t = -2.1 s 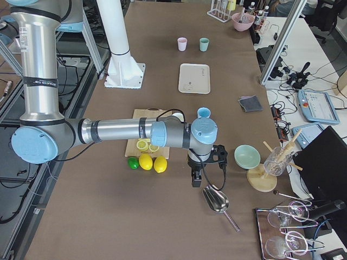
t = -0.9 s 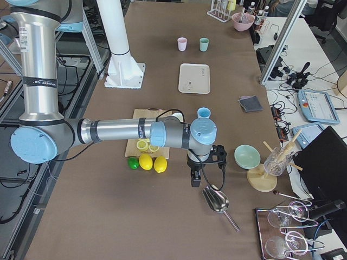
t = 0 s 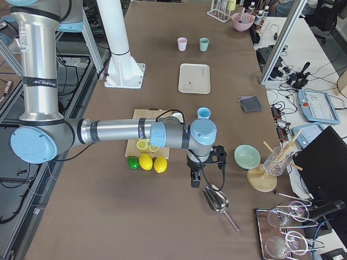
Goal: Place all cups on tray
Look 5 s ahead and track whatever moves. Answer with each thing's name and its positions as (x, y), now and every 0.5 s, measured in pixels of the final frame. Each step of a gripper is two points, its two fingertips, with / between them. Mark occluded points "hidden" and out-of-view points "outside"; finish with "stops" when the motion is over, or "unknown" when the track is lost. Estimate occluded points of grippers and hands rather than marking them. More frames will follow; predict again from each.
robot's left gripper: outside outside outside outside outside outside (199, 0)/(199, 4) (197, 9)/(198, 12) stops
robot's right gripper: (192, 165)/(193, 184) (192, 165)/(193, 184) (193, 163)/(194, 183) (195, 157)/(197, 176) (195, 150)/(198, 168) (193, 142)/(196, 159) (194, 118)/(196, 134) (193, 109)/(193, 123) (187, 115)/(188, 128) (181, 116)/(182, 128) (176, 120)/(177, 130)

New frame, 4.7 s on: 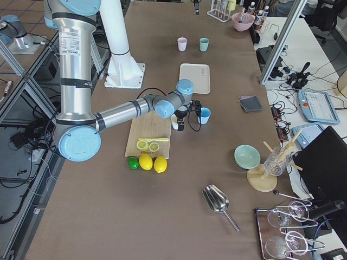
white cup: (177, 121) (177, 121) (181, 111) (186, 100) (190, 89) (191, 82) (190, 79) (189, 79) stops
pink cup: (182, 44) (182, 44) (182, 44) (182, 44) (182, 44) (182, 44) (184, 43) (188, 41) (191, 40) (194, 41) hidden
robot's left gripper: (196, 11)/(197, 14) (196, 11)/(196, 15) (195, 16)/(195, 19) (192, 23)/(192, 27) (187, 31)/(187, 36) (183, 36)/(183, 40) (181, 41)/(181, 41) (185, 38)/(185, 38) (192, 37)/(192, 37) (194, 39)/(194, 39) (191, 51)/(191, 51)
robot's right gripper: (178, 117)/(179, 130) (176, 122)/(176, 129) (179, 119)/(179, 119) (187, 101)/(187, 101) (190, 91)/(190, 92) (191, 83)/(191, 83) (191, 80)/(191, 81) (190, 79)/(190, 79) (187, 82)/(187, 82) (188, 79)/(189, 84) (200, 70)/(200, 81)

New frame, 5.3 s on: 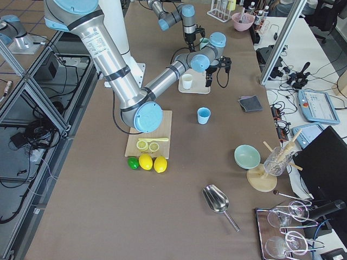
blue cup: (203, 115) (203, 115) (203, 115) (203, 115) (203, 112) (203, 107) (203, 99) (205, 89) (206, 79) (204, 78) (203, 79)
robot's left gripper: (192, 56)/(192, 56) (189, 59)/(189, 59) (188, 60)/(188, 60) (187, 54)/(188, 58) (189, 48)/(190, 54) (196, 39)/(197, 44) (203, 29)/(202, 35) (207, 31)/(205, 37) (206, 34)/(205, 39) (205, 38)/(204, 41) (205, 40)/(205, 40)
robot's right gripper: (207, 75)/(206, 86) (211, 90)/(211, 101) (207, 102)/(208, 114) (202, 111)/(204, 122) (201, 118)/(202, 126) (202, 114)/(203, 114) (206, 96)/(206, 97) (205, 80)/(205, 81) (206, 80)/(206, 80) (203, 82)/(203, 82) (203, 83)/(203, 83)

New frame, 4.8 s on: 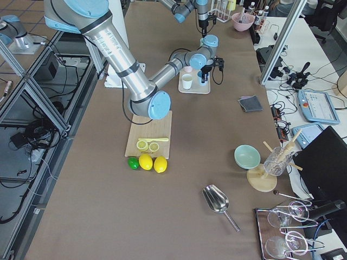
green cup: (204, 44) (205, 46) (205, 48) (205, 51) (202, 59) (202, 61) (203, 63) stops
robot's left gripper: (204, 40)/(204, 40) (206, 40)/(206, 40) (208, 41)/(208, 41) (203, 47)/(203, 48) (201, 55)/(201, 55) (203, 59)/(203, 59) (204, 52)/(205, 57) (208, 35)/(207, 40) (210, 10)/(209, 16) outside/(207, 3) outside
robot's right gripper: (203, 82)/(203, 82) (204, 84)/(204, 84) (204, 83)/(204, 84) (211, 74)/(212, 82) (219, 76)/(219, 87) (221, 83)/(222, 95) (227, 89)/(228, 102) (227, 101)/(229, 115) (226, 119)/(227, 133) (220, 138)/(220, 153) (213, 151)/(214, 168)

